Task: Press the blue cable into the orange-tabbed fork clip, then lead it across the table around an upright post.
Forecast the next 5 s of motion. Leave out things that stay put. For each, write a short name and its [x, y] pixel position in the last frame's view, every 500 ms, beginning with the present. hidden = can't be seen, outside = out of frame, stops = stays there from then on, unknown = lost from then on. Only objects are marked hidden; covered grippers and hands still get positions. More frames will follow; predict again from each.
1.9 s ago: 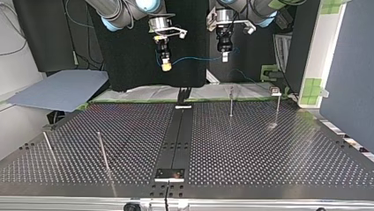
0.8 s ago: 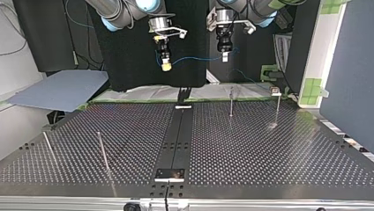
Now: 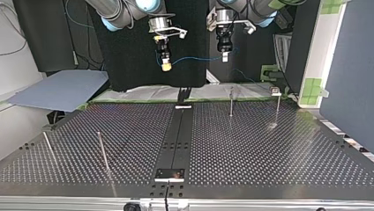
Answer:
blue cable: [214, 59] [214, 59] [214, 59] [214, 59] [214, 59] [214, 58] [214, 58] [216, 58] [217, 60] [219, 65] [220, 69]
robot's left gripper: [225, 61] [225, 61] [225, 61] [225, 61] [225, 61] [226, 58] [226, 58] [226, 58] [227, 60] [226, 65] [230, 68]
robot's right gripper: [167, 67] [167, 67] [167, 67] [167, 67] [167, 67] [167, 67] [168, 67] [172, 68] [170, 67] [173, 76] [178, 82]

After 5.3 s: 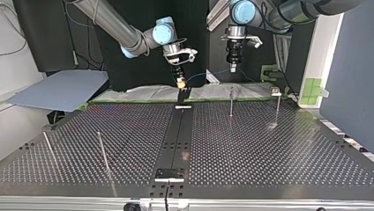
blue cable: [221, 72] [223, 79] [225, 84] [224, 86] [222, 89] [221, 89] [221, 89] [221, 89] [221, 89] [219, 93] [217, 95]
robot's left gripper: [233, 71] [239, 75] [244, 85] [243, 84] [242, 89] [241, 93] [246, 97] [243, 97] [244, 98] [246, 101] [247, 104]
robot's right gripper: [183, 84] [184, 87] [185, 89] [182, 91] [181, 92] [179, 93] [177, 93] [178, 94] [177, 95] [173, 101] [168, 106]

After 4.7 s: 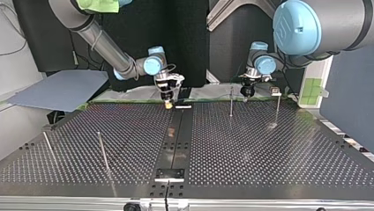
robot's left gripper: [246, 101] [246, 106] [249, 107] [251, 101] [247, 84] [245, 76] [248, 89] [249, 85] [242, 79] [241, 80] [237, 81]

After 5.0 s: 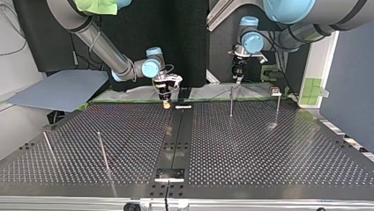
robot's left gripper: [237, 81] [235, 82] [235, 82] [228, 84] [226, 83] [217, 84] [217, 94] [217, 96] [219, 97] [219, 101] [219, 101]

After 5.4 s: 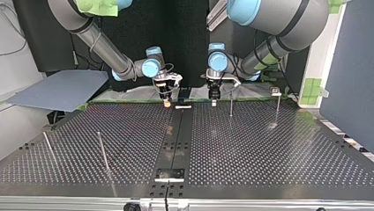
blue cable: [216, 100] [216, 100] [215, 102] [212, 104] [209, 106] [202, 108] [193, 115] [184, 125] [176, 133] [171, 135] [166, 139]
robot's left gripper: [214, 105] [215, 105] [210, 108] [205, 114] [201, 115] [199, 115] [197, 114] [189, 127] [177, 137] [165, 144] [161, 149]
robot's right gripper: [169, 103] [169, 103] [166, 110] [163, 114] [156, 123] [147, 137] [126, 150] [104, 154] [93, 156] [85, 157] [79, 154]

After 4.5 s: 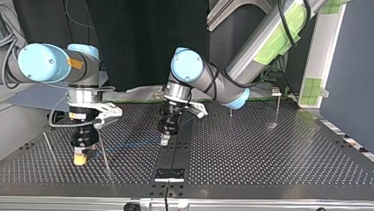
blue cable: [171, 135] [166, 139] [163, 143] [161, 147] [159, 151] [160, 147] [160, 143] [159, 141] [156, 138] [155, 141] [153, 144]
robot's left gripper: [164, 144] [160, 149] [156, 149] [155, 159] [152, 160] [156, 151] [162, 149] [163, 146] [156, 142] [149, 149] [146, 150]
robot's right gripper: [84, 157] [79, 154] [74, 154] [70, 156] [68, 154] [69, 150] [81, 141] [91, 132] [98, 126] [98, 123] [99, 115]

